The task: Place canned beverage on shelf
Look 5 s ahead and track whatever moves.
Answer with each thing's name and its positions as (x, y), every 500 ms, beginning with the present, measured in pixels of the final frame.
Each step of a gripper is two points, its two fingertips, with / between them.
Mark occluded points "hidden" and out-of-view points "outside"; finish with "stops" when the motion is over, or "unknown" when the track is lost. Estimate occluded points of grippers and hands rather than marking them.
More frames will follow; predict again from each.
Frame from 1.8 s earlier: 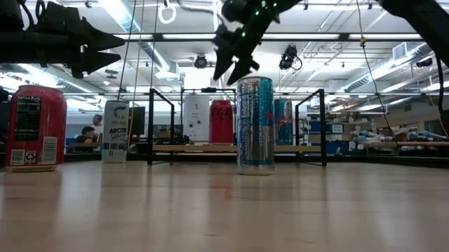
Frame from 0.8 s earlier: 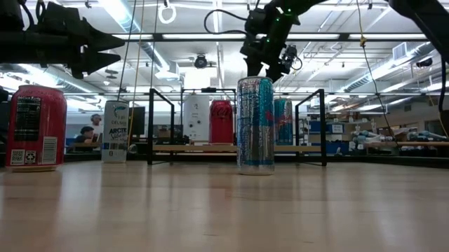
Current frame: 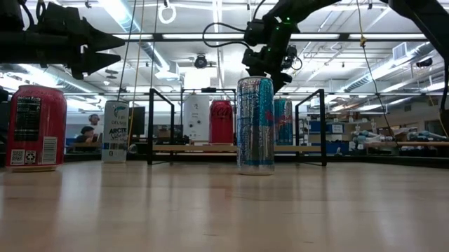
robot's left gripper: (120, 57)/(124, 43) (120, 57)/(124, 43) (120, 57)/(124, 43) (120, 57)/(124, 43) (120, 57)/(124, 43) (120, 57)/(124, 43) (119, 53)/(123, 38) (120, 56)/(124, 43) (118, 47)/(122, 30) (125, 50)/(138, 37) (120, 79)/(135, 76)
robot's right gripper: (251, 96)/(265, 101) (248, 95)/(260, 100) (247, 94)/(260, 100) (248, 94)/(261, 100) (248, 93)/(261, 99) (235, 62)/(246, 74) (218, 32)/(225, 45) (207, 21)/(212, 33) outside outside outside

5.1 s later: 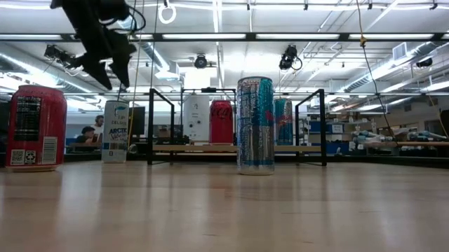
white Celsius Arctic Vibe can: (115, 132) (115, 132) (115, 132) (115, 132) (116, 132) (132, 101) (147, 70) (170, 72) (184, 95) (186, 108) (184, 114)
robot's left gripper: (113, 87)/(129, 85) (115, 102)/(131, 99) (114, 107)/(129, 104) (111, 108)/(126, 105) (113, 116)/(126, 114) (122, 99)/(133, 96) (142, 55)/(153, 50) (166, 54)/(174, 48) (185, 83)/(189, 79) (184, 91)/(188, 86) (184, 97)/(188, 92)
robot's right gripper: outside outside/(260, 1) outside/(262, 6) outside/(262, 7) outside/(262, 6) outside/(263, 7) outside/(264, 9) outside/(264, 9) (260, 2)/(266, 10) stops

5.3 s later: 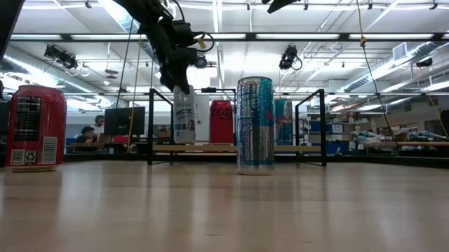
robot's left gripper: (184, 98)/(188, 93) (185, 101)/(188, 96) (187, 100)/(190, 96) (184, 102)/(188, 99) (186, 98)/(190, 94) (186, 67)/(191, 60) (182, 50)/(185, 36) (186, 36)/(185, 18) (177, 29)/(175, 9) (155, 35)/(152, 13) (152, 51)/(149, 31)
robot's right gripper: (262, 3)/(268, 13) (262, 3)/(268, 13) (262, 3)/(268, 13) (263, 3)/(269, 13) (265, 0)/(269, 13) outside/(270, 14) (267, 27)/(265, 46) (266, 42)/(248, 61) (267, 55)/(242, 69) (270, 59)/(240, 69) (272, 77)/(242, 84)

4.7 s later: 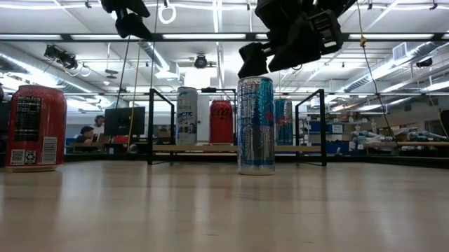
blue and silver Red Bull can: (255, 126) (255, 126) (251, 126) (247, 126) (252, 100) (274, 65) (291, 79) (291, 97) (292, 112) (290, 114) (290, 117)
robot's left gripper: (153, 39)/(149, 18) (152, 59)/(148, 40) (157, 55)/(154, 36) stops
robot's right gripper: (270, 67)/(241, 76) (269, 80)/(240, 86) (263, 100)/(236, 104) (248, 103)/(233, 106) (238, 89)/(237, 92) (270, 38)/(276, 42) (281, 73)/(291, 76) (283, 98)/(294, 100) (281, 100)/(292, 102) stops

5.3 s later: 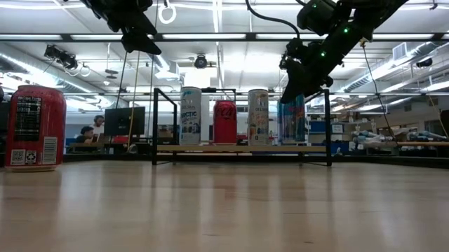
robot's right gripper: (281, 102)/(291, 102) (281, 101)/(292, 102) (279, 100)/(290, 101) (272, 82)/(282, 84) (282, 80)/(296, 85) (283, 94)/(297, 98) (287, 98)/(299, 100) (286, 98)/(299, 102) (290, 99)/(302, 102) (286, 76)/(297, 80) (324, 50)/(332, 58)

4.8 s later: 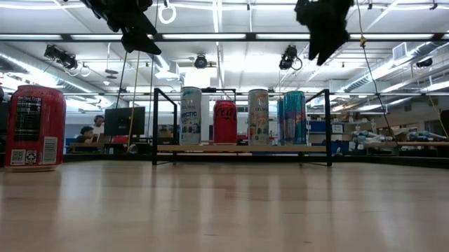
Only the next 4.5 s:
white and orange Celsius can: hidden hidden hidden hidden hidden hidden hidden hidden (441, 70) (329, 67)
robot's right gripper: (308, 62)/(317, 67) (338, 29)/(343, 44) (340, 1)/(342, 31) outside/(375, 12) outside outside outside outside outside (329, 21)/(335, 43)

